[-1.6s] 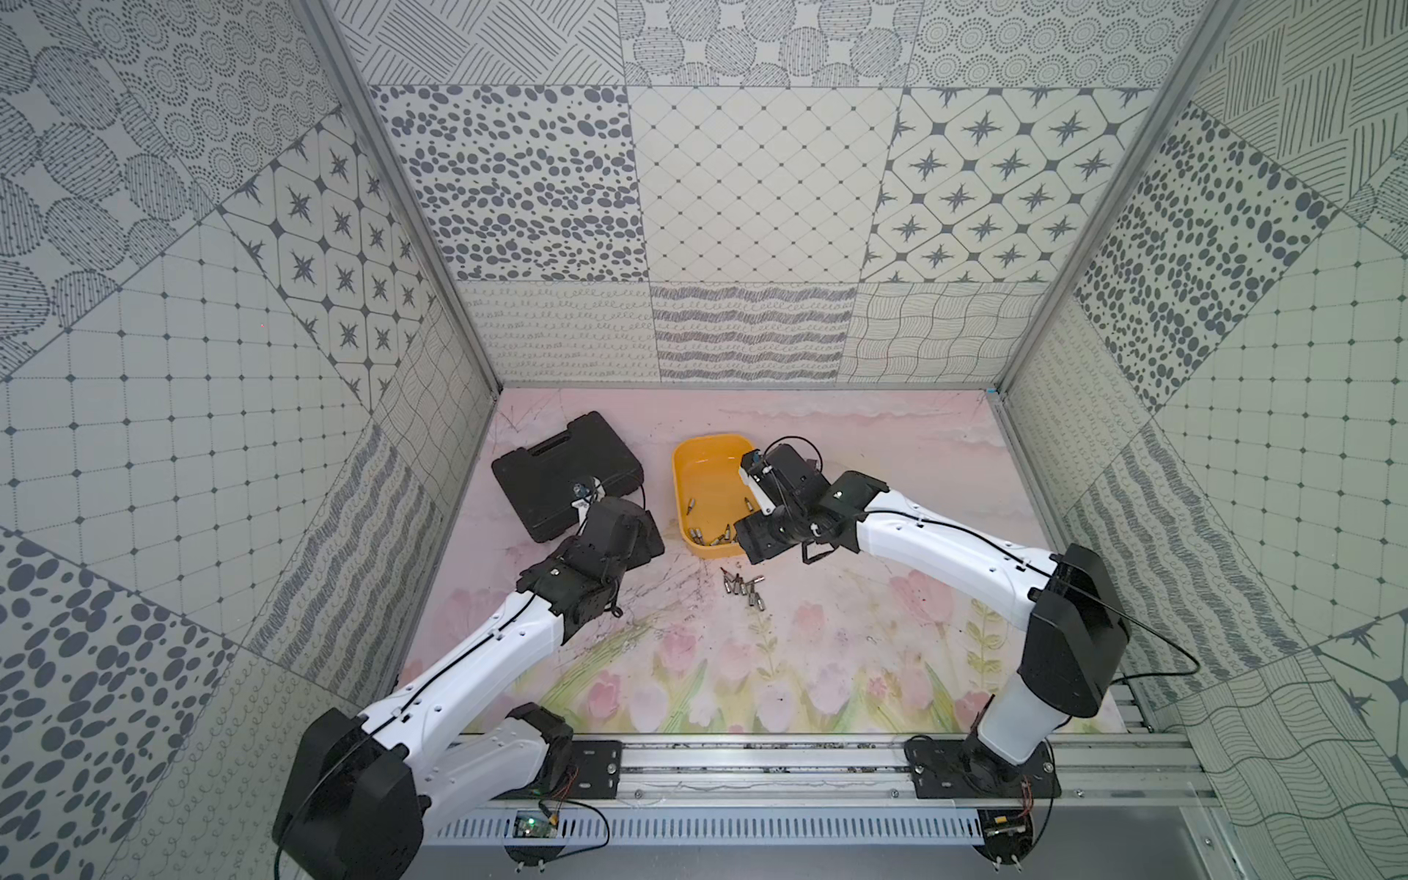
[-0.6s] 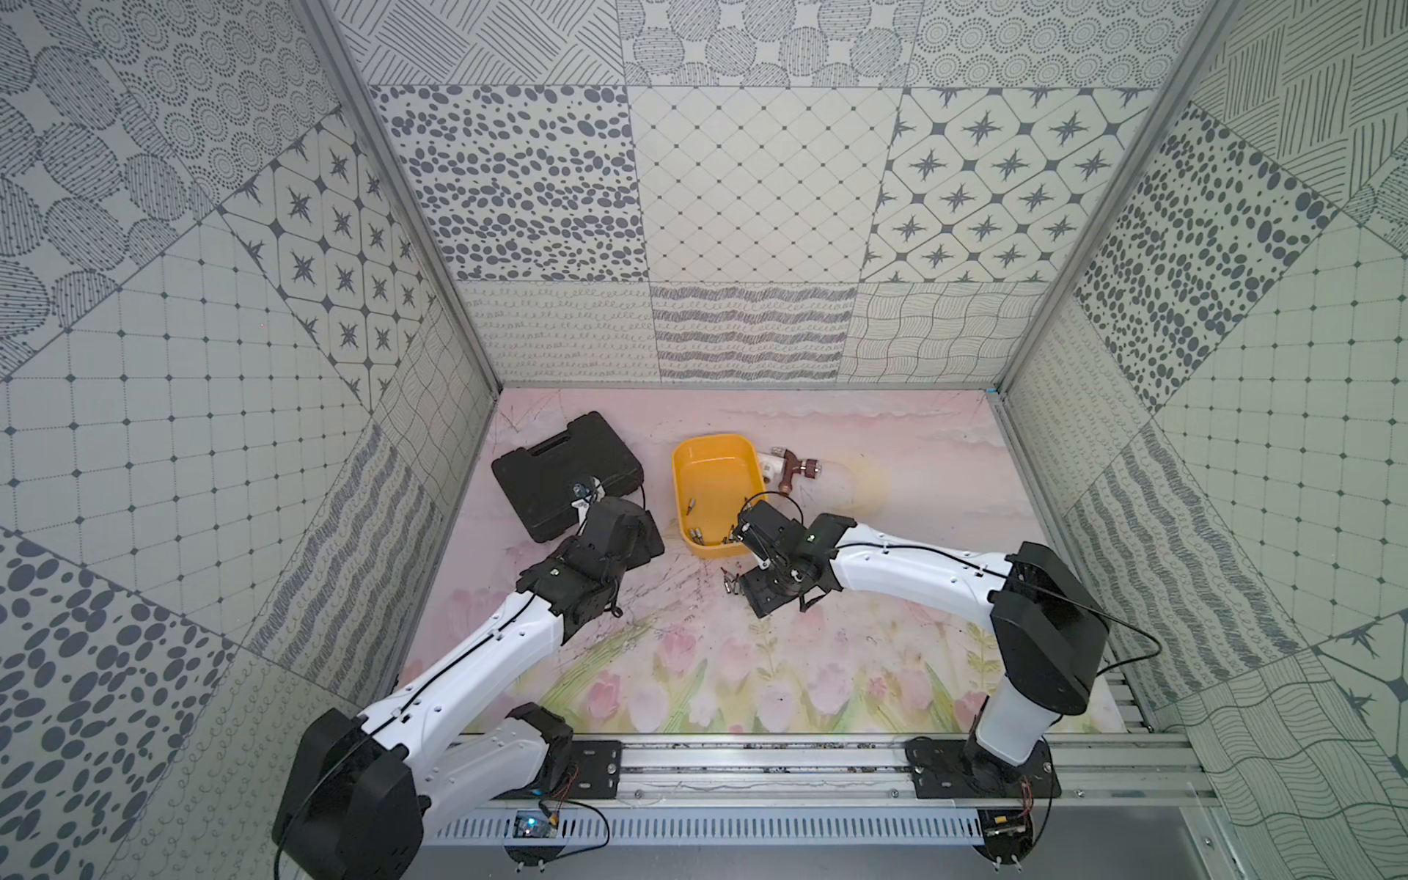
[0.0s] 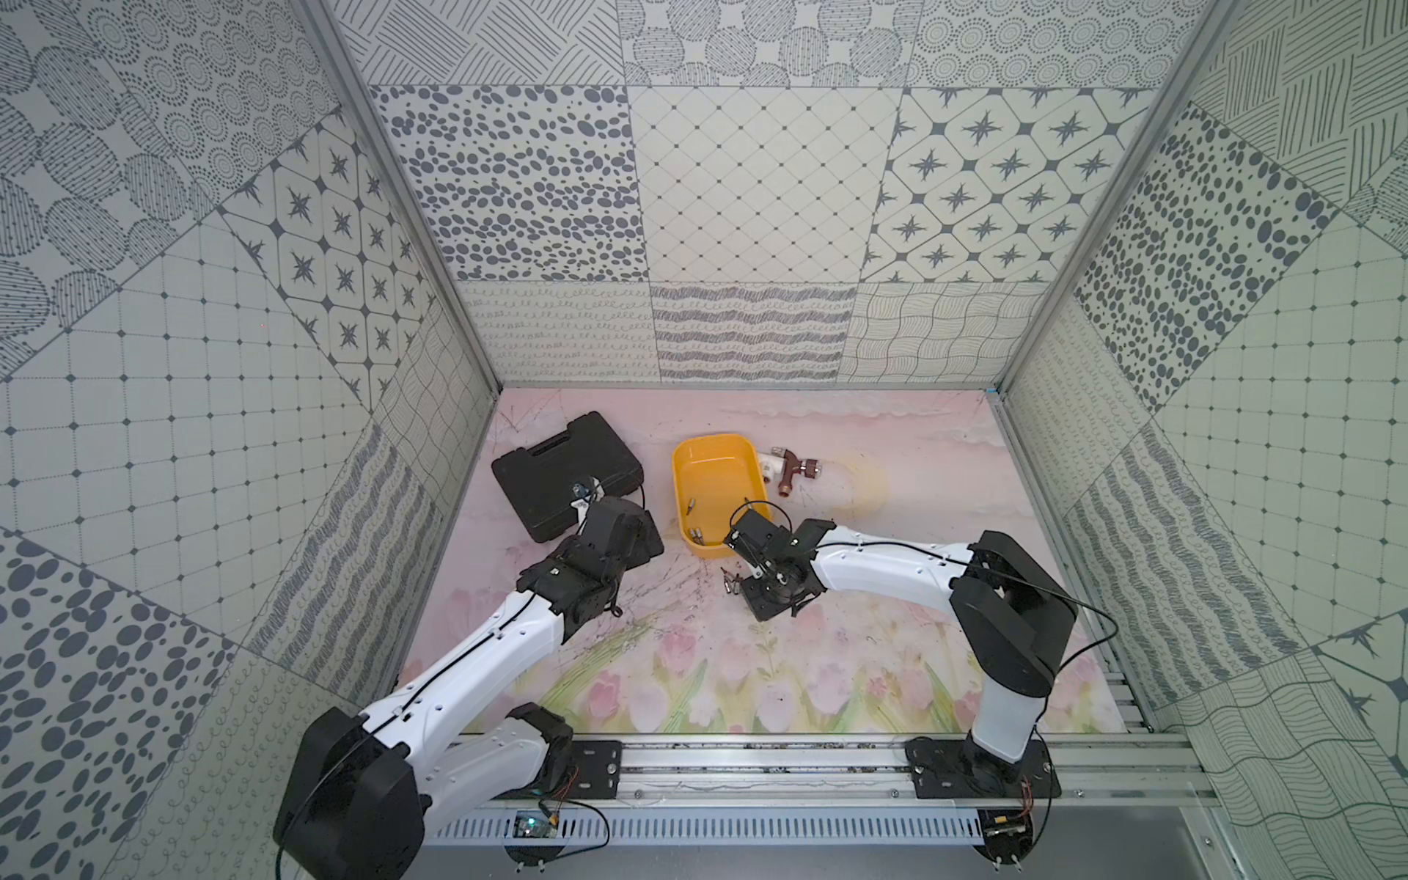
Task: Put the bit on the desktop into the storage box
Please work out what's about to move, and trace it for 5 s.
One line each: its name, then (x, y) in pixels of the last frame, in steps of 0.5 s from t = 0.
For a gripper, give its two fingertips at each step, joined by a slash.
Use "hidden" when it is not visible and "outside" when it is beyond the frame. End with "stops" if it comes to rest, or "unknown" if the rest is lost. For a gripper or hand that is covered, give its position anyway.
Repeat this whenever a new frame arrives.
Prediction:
right gripper: (763, 609)/(755, 594) (762, 607)/(756, 596) (761, 605)/(757, 598) (761, 605)/(757, 598) (760, 602)/(755, 596) (752, 580)/(748, 574) (741, 536)/(736, 529) (735, 520)/(731, 513) (733, 515)/(728, 508) stops

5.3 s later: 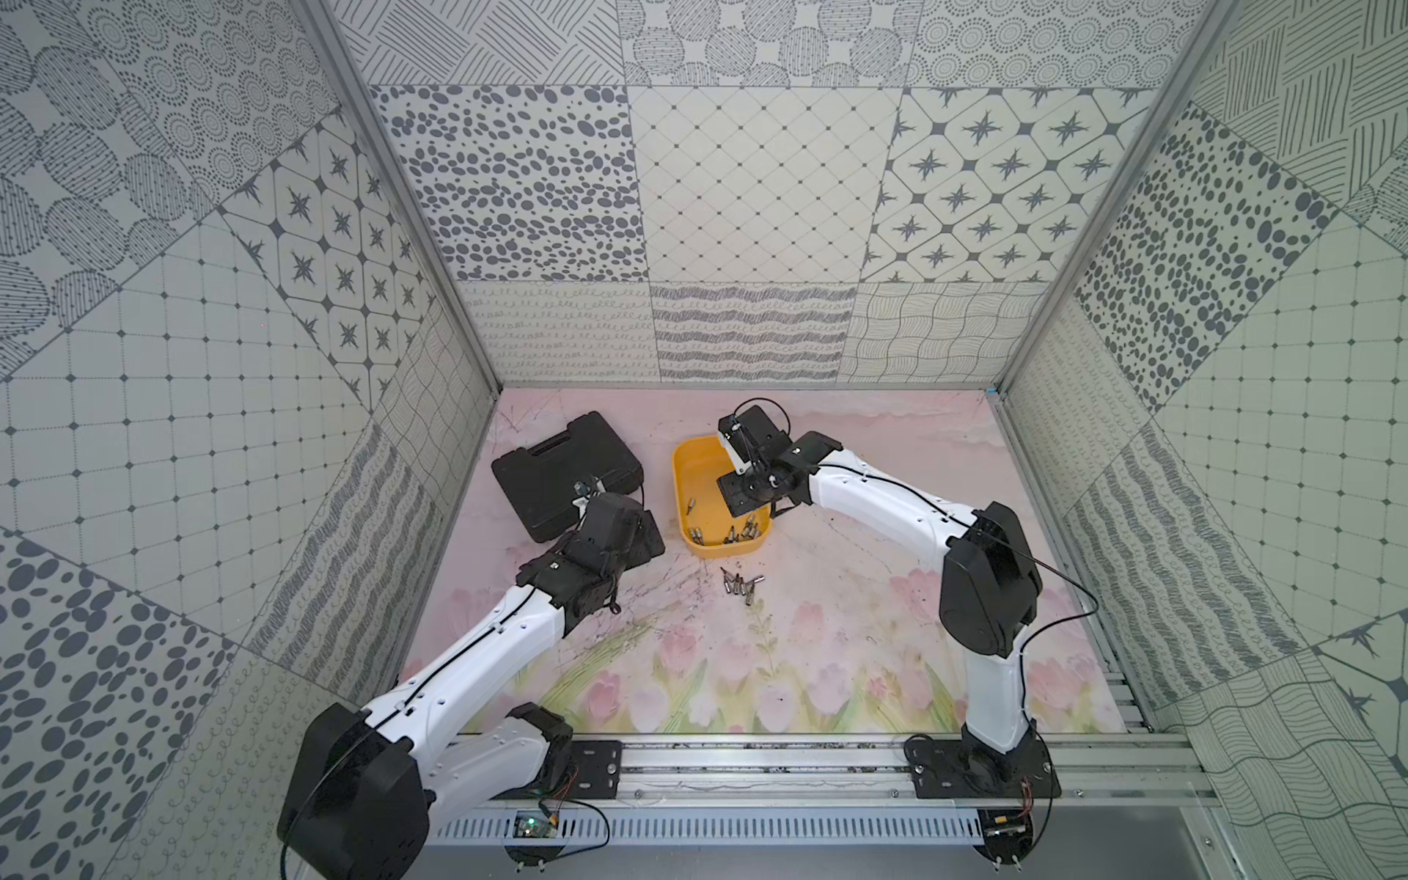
right gripper: (739, 506)/(726, 491) (752, 554)/(739, 537) (764, 574)/(751, 555) (760, 595)/(747, 577) (755, 604)/(742, 587) (755, 600)/(743, 586) (753, 595)/(745, 587) (752, 594)/(746, 587) (756, 600)/(750, 593) (759, 603)/(752, 596) (757, 572)/(750, 565)

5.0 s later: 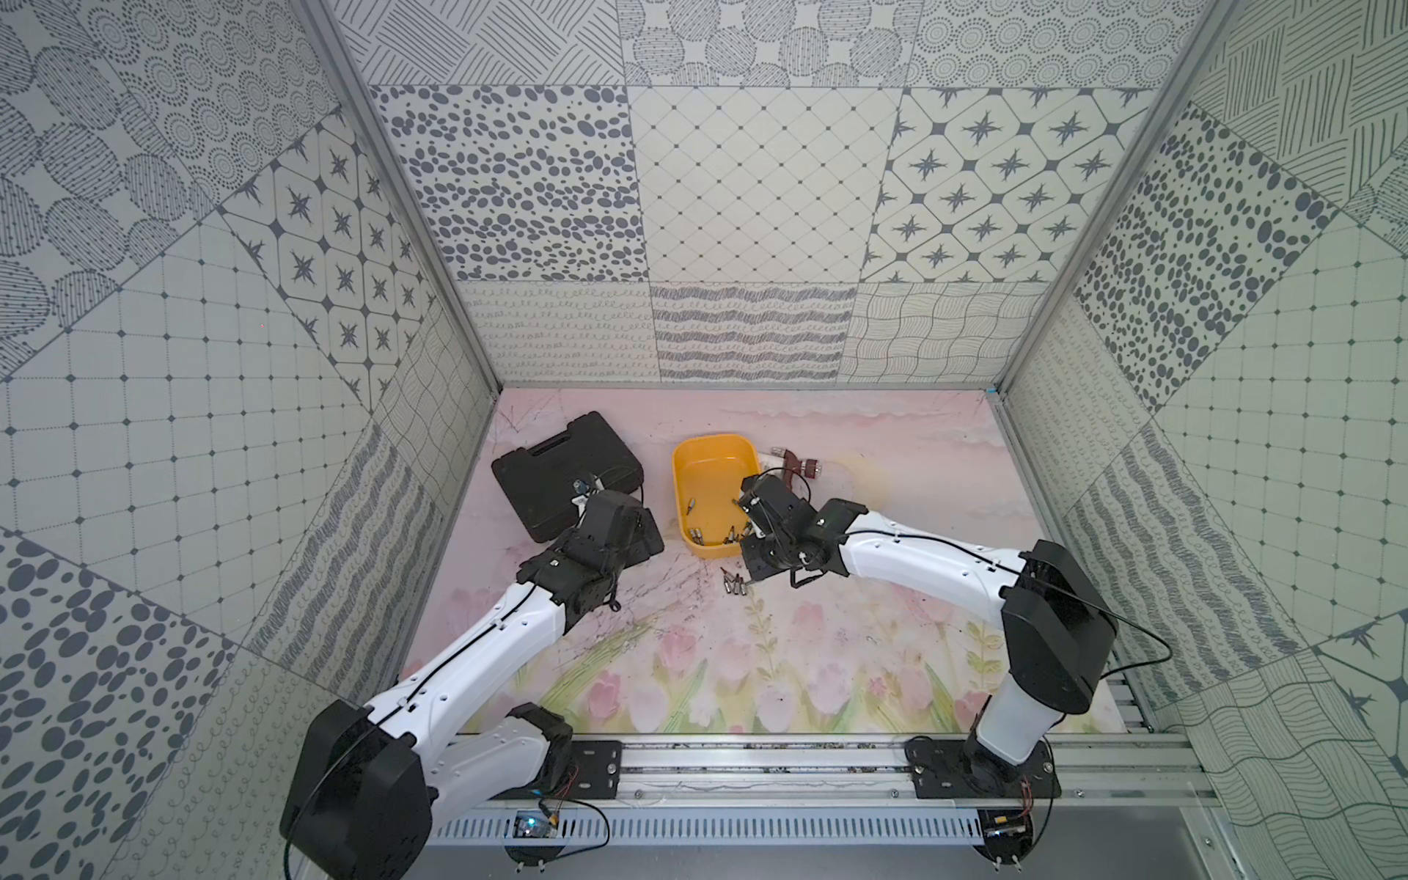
left gripper: (647, 524)/(658, 548) (647, 524)/(658, 548) (647, 524)/(658, 548) (647, 524)/(658, 548) (647, 524)/(658, 548) (649, 524)/(660, 548) (663, 522)/(667, 550) (723, 532)/(715, 562) (777, 556)/(759, 581) (784, 570)/(768, 589) (776, 572)/(762, 588)
right gripper: (757, 570)/(750, 563) (744, 521)/(739, 515) (722, 510)/(717, 504) (711, 513)/(706, 506) (712, 514)/(704, 500) (711, 511)/(702, 494) (732, 509)/(723, 484) (793, 521)/(788, 489) (855, 543)/(856, 510) (874, 555)/(876, 522) (879, 555)/(881, 522)

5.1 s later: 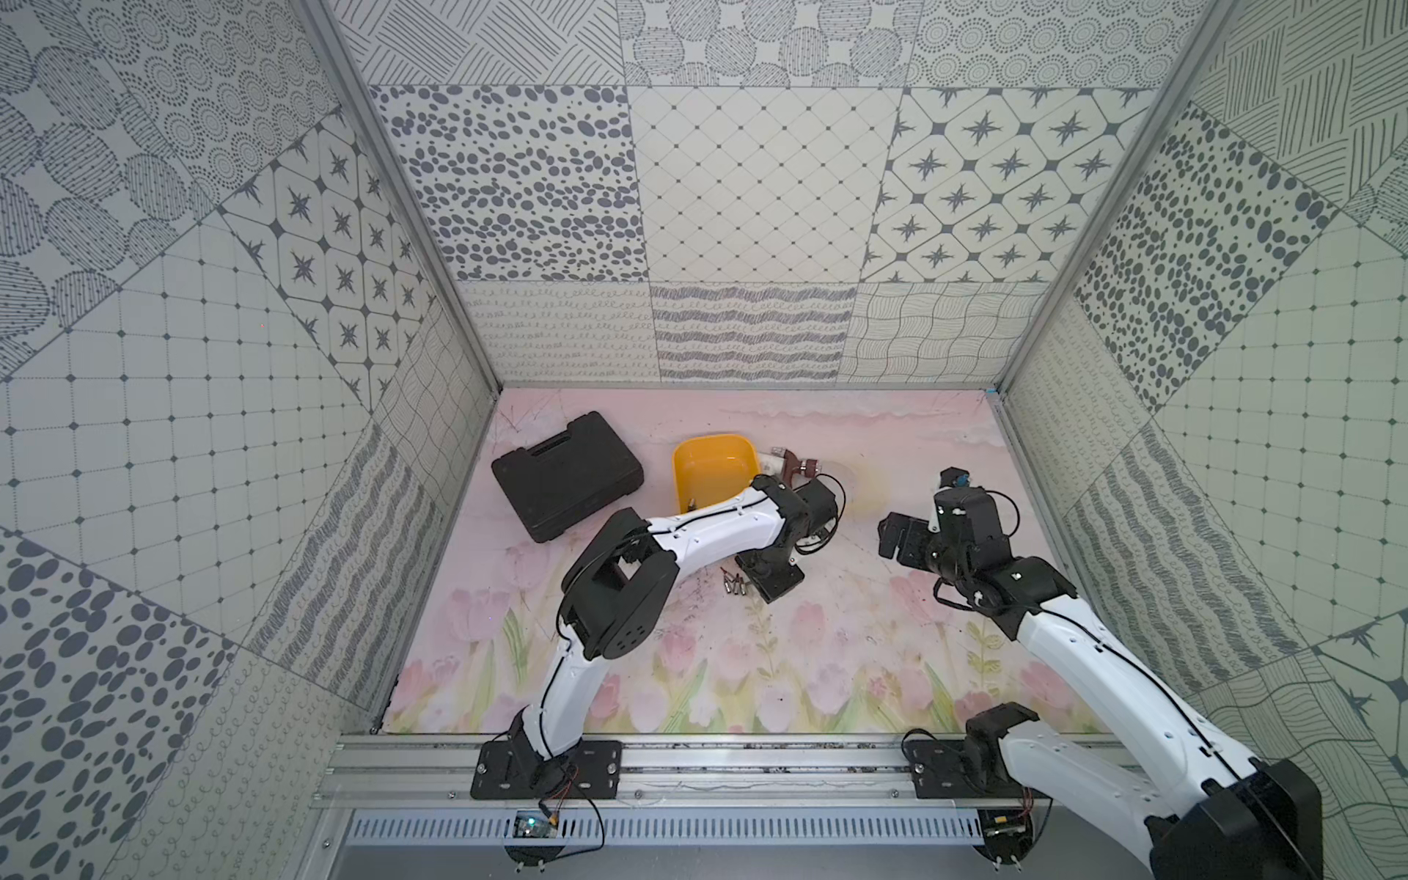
left gripper: (774, 572)/(761, 587) (769, 572)/(758, 587) (764, 576)/(757, 584) (764, 576)/(760, 582) (770, 566)/(766, 573) (767, 537)/(762, 543) (741, 493)/(737, 499) (717, 488)/(713, 495) (708, 491)/(704, 497) stops

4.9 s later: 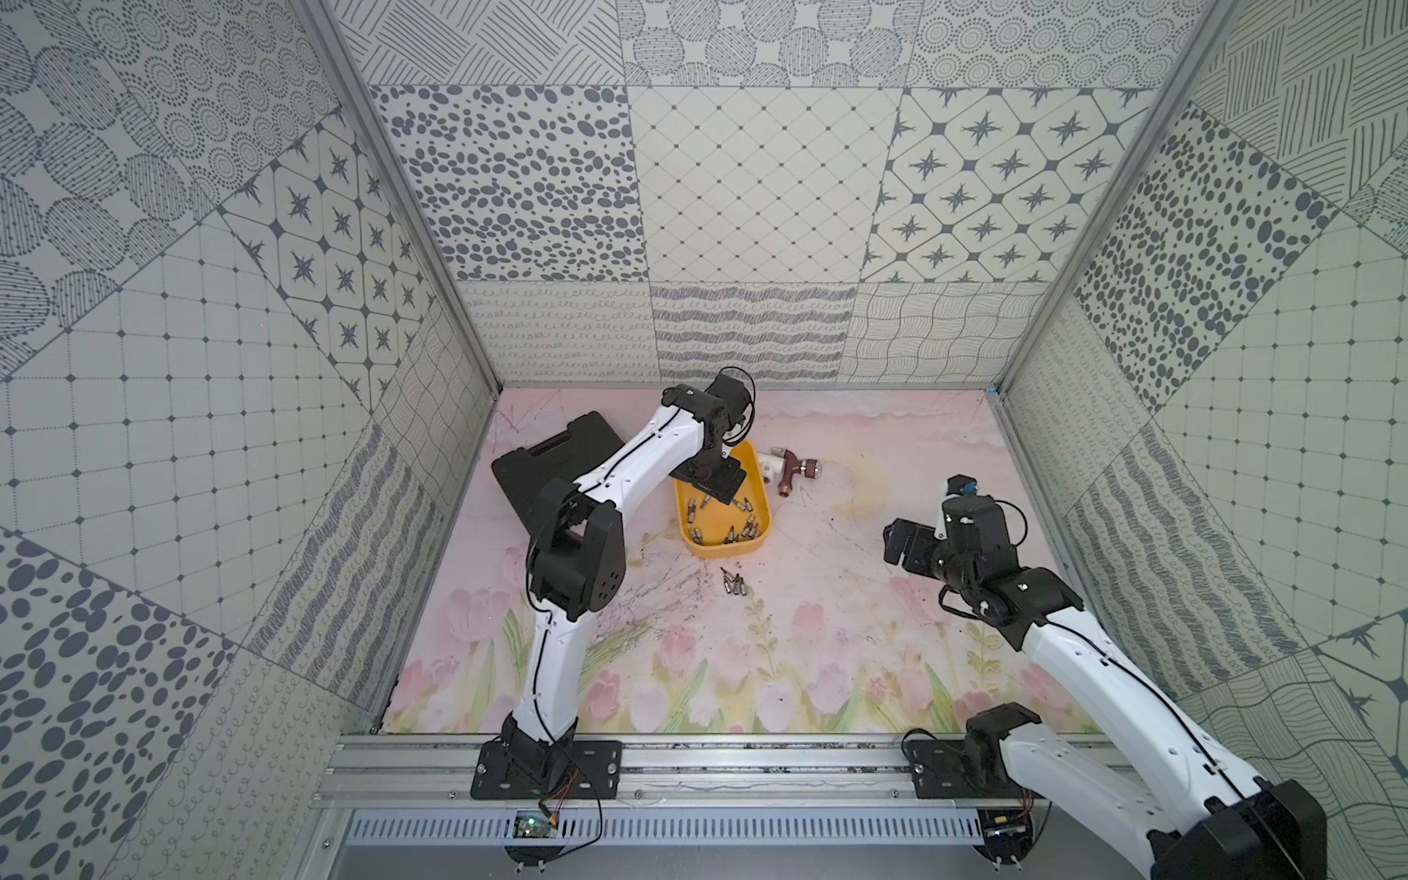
left gripper: (715, 482)/(702, 495) (728, 519)/(713, 532) (718, 565)/(702, 580) (721, 576)/(704, 588) (730, 580)/(713, 590) (734, 583)/(718, 590) (732, 584)/(722, 590) (730, 585)/(724, 590) (730, 584)/(724, 588) (729, 574)/(722, 579) (728, 530)/(722, 532)

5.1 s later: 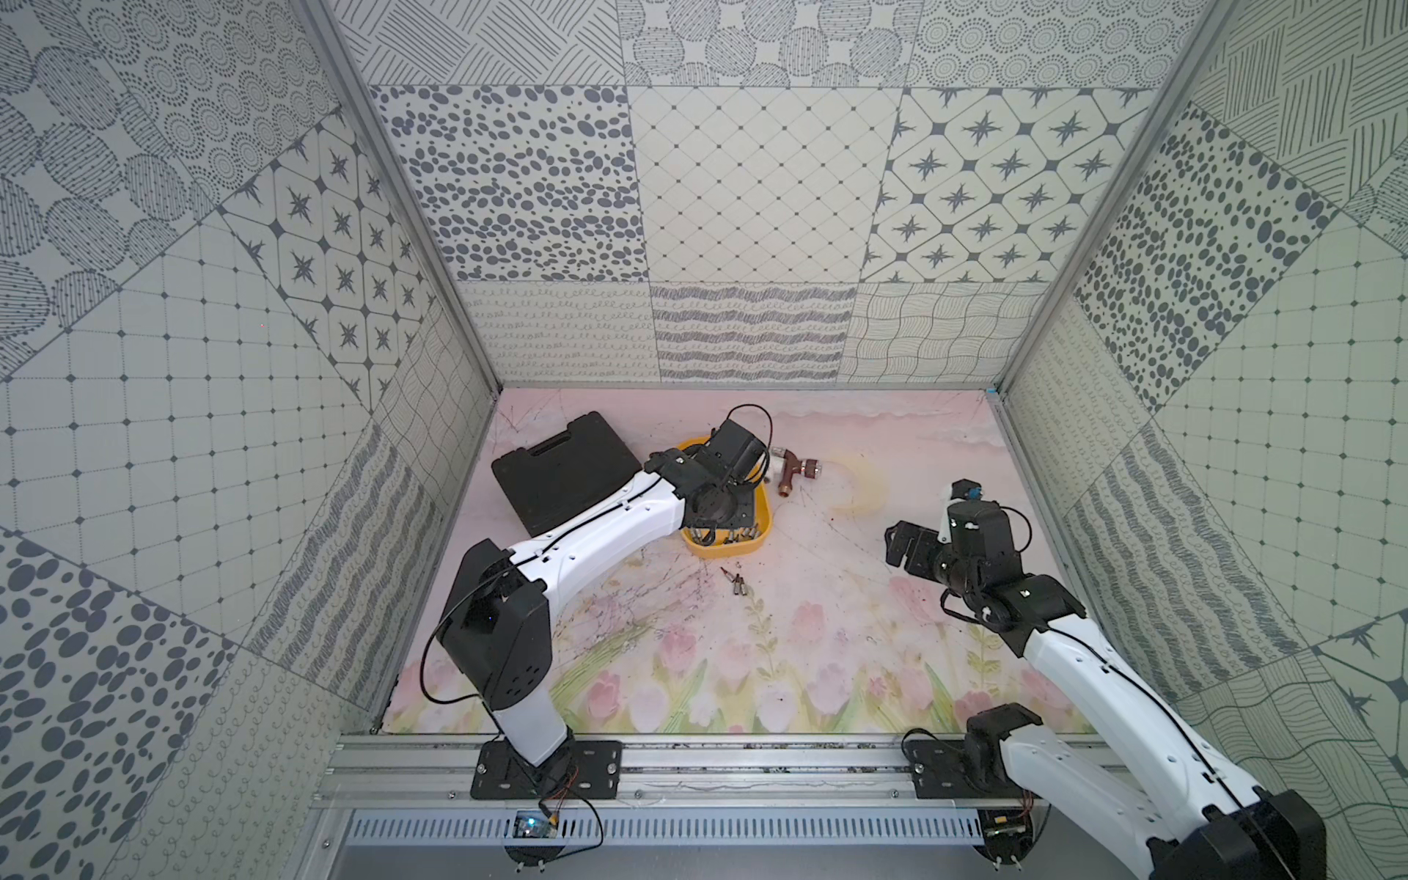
left gripper: (728, 519)/(722, 521) (724, 501)/(717, 503) (722, 493)/(715, 495) (725, 494)/(712, 497) (726, 492)/(711, 495) (723, 488)/(708, 491) (714, 486)/(705, 500) (684, 494)/(686, 518) (659, 503)/(666, 527) stops
right gripper: (887, 563)/(887, 530) (887, 563)/(887, 530) (887, 563)/(887, 530) (887, 563)/(887, 530) (887, 563)/(885, 530) (884, 565)/(879, 532) (873, 565)/(864, 534) (836, 571)/(825, 543) (790, 582)/(779, 557) (762, 592)/(754, 572) (748, 594)/(741, 579)

